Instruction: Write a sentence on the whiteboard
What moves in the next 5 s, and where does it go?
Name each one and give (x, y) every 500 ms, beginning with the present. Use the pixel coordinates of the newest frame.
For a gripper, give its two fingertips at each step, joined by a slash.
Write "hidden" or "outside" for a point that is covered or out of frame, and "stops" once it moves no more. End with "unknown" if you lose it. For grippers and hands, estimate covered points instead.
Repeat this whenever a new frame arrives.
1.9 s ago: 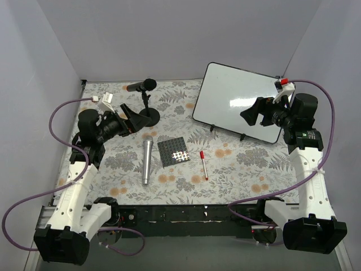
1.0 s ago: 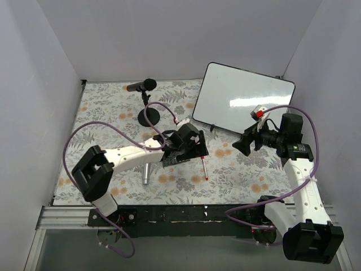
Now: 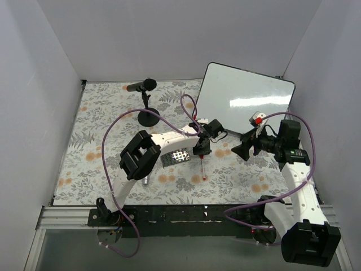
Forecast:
white marker pen: (203, 167) (203, 165) (208, 157) (209, 156) (210, 156) (215, 153) (211, 163) (210, 164) (210, 164) (210, 166) (207, 165)
red marker cap: (202, 155) (203, 154) (206, 146) (206, 146) (206, 146) (207, 143) (199, 156) (198, 158) (198, 159) (198, 160) (195, 161)
robot's left gripper: (198, 154)/(202, 154) (200, 153)/(203, 152) (204, 145)/(206, 144) (205, 145)/(207, 144) (204, 145)/(207, 144) (186, 136)/(200, 134) (194, 149)/(199, 162) (199, 159)/(202, 167) (199, 161)/(201, 167) (200, 161)/(201, 164) (196, 163)/(197, 164)
robot's right gripper: (232, 148)/(243, 135) (227, 159)/(233, 146) (214, 159)/(220, 154) (209, 159)/(214, 158) (210, 160)/(210, 160) (215, 156)/(215, 156) (211, 166)/(211, 166) (210, 168)/(210, 167) (210, 168)/(210, 168) (209, 169)/(209, 169) (211, 172)/(209, 167)

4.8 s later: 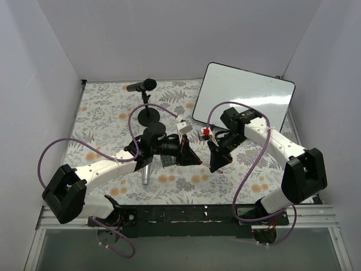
white marker pen: (210, 167) (202, 161) (198, 156) (201, 153) (201, 153) (200, 154) (204, 153) (210, 151) (225, 146) stops
red marker cap: (198, 161) (188, 160) (184, 157) (186, 153) (188, 152) (187, 154) (180, 154) (171, 153) hidden hidden hidden
robot's left gripper: (200, 161)/(201, 163) (184, 162)/(184, 163) (185, 154)/(185, 156) (188, 152)/(189, 154) (190, 152)/(191, 153) (188, 152)/(189, 153) (182, 153)/(183, 155) (171, 152)/(173, 153) (158, 166)/(161, 166) (154, 169)/(159, 169) (154, 163)/(166, 163)
robot's right gripper: (210, 170)/(209, 170) (211, 161)/(209, 151) (205, 160)/(202, 151) (201, 158)/(199, 154) (197, 158)/(197, 157) (197, 158)/(197, 157) (198, 159)/(198, 158) (211, 155)/(211, 154) (226, 150)/(226, 149) stops

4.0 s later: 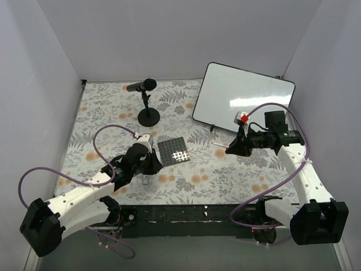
white marker pen: (225, 146) (225, 146) (226, 146) (227, 146) (228, 146) (229, 146) (230, 147) (230, 147) stops
black microphone on stand: (146, 103) (144, 103) (142, 102) (140, 102) (138, 102) (136, 102) (134, 101) (133, 101) (131, 101) (129, 101) (127, 101)
robot's left gripper: (159, 165)/(162, 165) (154, 169)/(158, 169) (154, 164)/(165, 164) (178, 142)/(194, 145) (182, 125)/(200, 127) (172, 123)/(185, 128) (167, 119)/(173, 122) (156, 116)/(162, 118) (143, 116)/(149, 117) (142, 119)/(150, 121) (163, 119)/(180, 122)
robot's right gripper: (226, 150)/(226, 149) (228, 149)/(228, 148) (228, 149)/(228, 148) (230, 148)/(230, 147) (232, 147)/(232, 146) (233, 146)/(233, 145) (233, 146)/(233, 145) (233, 147)/(233, 146) stops

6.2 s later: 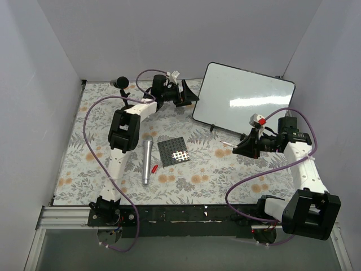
white marker pen: (234, 146) (234, 146) (234, 146) (234, 146) (234, 146) (234, 144) (237, 141) (239, 140) (239, 139) (239, 141) (238, 142)
black-framed whiteboard: (243, 102) (243, 102) (243, 102) (244, 102) (245, 101) (244, 98) (239, 96) (235, 98) (228, 111) (224, 127) (224, 132)
robot's left gripper: (191, 104)/(198, 99) (198, 107)/(202, 102) (203, 95)/(206, 92) (204, 97)/(206, 94) (209, 93)/(209, 92) (209, 90)/(209, 89) (206, 87)/(207, 87) (208, 87)/(208, 87) (193, 110)/(194, 110) (185, 132)/(185, 133) (182, 143)/(182, 144)
robot's right gripper: (233, 149)/(233, 148) (233, 149)/(233, 149) (233, 149)/(233, 149) (234, 149)/(234, 148) (234, 149)/(234, 148) (235, 149)/(235, 148) (237, 145)/(237, 143) (239, 143)/(240, 142) (241, 143)/(241, 142) (240, 145)/(240, 144) (239, 146)/(240, 145)

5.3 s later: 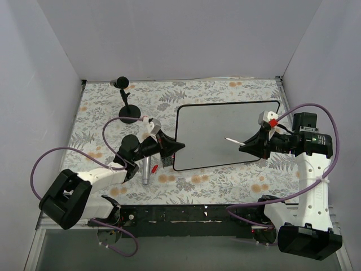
white marker pen: (238, 143) (239, 139) (239, 137) (239, 137) (239, 138) (239, 138) (239, 137) (239, 135) (239, 137) (237, 141) (235, 143)
black-framed whiteboard: (225, 135) (221, 141) (219, 142) (217, 140) (220, 138) (229, 136) (227, 135) (227, 135) (229, 135) (225, 135) (223, 135)
robot's left gripper: (184, 144)/(185, 145) (183, 157)/(183, 159) (182, 158)/(183, 161) (181, 157)/(184, 160) (183, 152)/(186, 156) (188, 150)/(188, 151) (188, 151)/(188, 153) (189, 148)/(190, 151) (192, 147)/(192, 148) (189, 147)/(190, 148) (188, 146)/(189, 147)
robot's right gripper: (239, 146)/(239, 145) (240, 140)/(241, 139) (240, 141)/(241, 139) (240, 141)/(241, 139) (240, 141)/(241, 140) (240, 141)/(241, 140) (240, 140)/(240, 138) (240, 139)/(241, 137) (240, 140)/(240, 139) (238, 145)/(238, 143) (236, 146)/(236, 145)

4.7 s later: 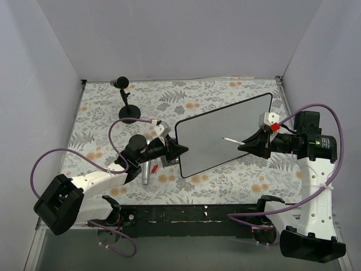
white marker pen: (236, 142) (234, 143) (233, 137) (231, 140) (231, 145) (232, 148) (229, 145) (221, 147) (218, 143) (218, 145) (219, 149)
black-framed whiteboard: (222, 135) (223, 135) (219, 135) (215, 139) (214, 140) (215, 142) (217, 145) (221, 145) stops
robot's left gripper: (188, 147)/(189, 148) (187, 146)/(188, 147) (186, 146)/(187, 147) (183, 150)/(183, 150) (181, 151)/(182, 152) (182, 152)/(182, 153) (183, 155)/(183, 155) (184, 153)/(185, 154) (188, 149)/(189, 150) stops
robot's right gripper: (238, 145)/(238, 144) (235, 146)/(236, 144) (235, 140)/(235, 138) (233, 143)/(233, 142) (234, 148)/(234, 146) (234, 152)/(234, 150) (231, 147)/(232, 146) (223, 151)/(223, 149) (219, 146)/(219, 145) (220, 149)/(220, 148) (221, 152)/(221, 151)

